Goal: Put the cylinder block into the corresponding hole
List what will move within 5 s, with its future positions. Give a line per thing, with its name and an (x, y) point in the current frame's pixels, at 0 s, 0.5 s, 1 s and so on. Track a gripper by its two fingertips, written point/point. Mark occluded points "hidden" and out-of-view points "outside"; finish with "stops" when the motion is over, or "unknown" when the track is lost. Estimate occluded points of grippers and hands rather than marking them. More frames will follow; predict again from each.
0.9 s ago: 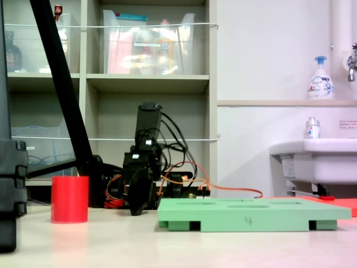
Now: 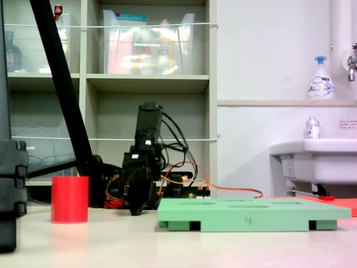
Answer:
red cylinder block: (70, 199) (70, 199) (70, 199) (70, 199) (70, 199) (70, 199) (70, 199) (78, 195) (123, 173) (169, 150) (209, 136)
black robot gripper: (137, 214)/(133, 214) (137, 214)/(132, 214) (113, 166)/(94, 155) (109, 171)/(84, 162) (105, 177)/(74, 170) (96, 187)/(63, 181) (81, 195)/(57, 189) (89, 189)/(64, 186) (139, 167)/(108, 165) (189, 145)/(152, 145) (233, 132)/(191, 132)

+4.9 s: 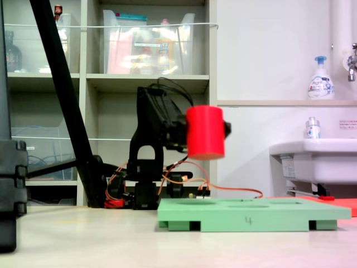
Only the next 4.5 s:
red cylinder block: (205, 132) (224, 152) (243, 171) (250, 184) (249, 192) (248, 198) (247, 201) stops
black robot gripper: (229, 128)/(187, 129) (249, 147)/(207, 146) (268, 166)/(226, 162) (275, 178)/(233, 174) (274, 186)/(231, 183) (272, 192)/(229, 190) (235, 157)/(178, 151) (161, 146)/(134, 145) (133, 183)/(127, 183) (137, 212)/(132, 212)

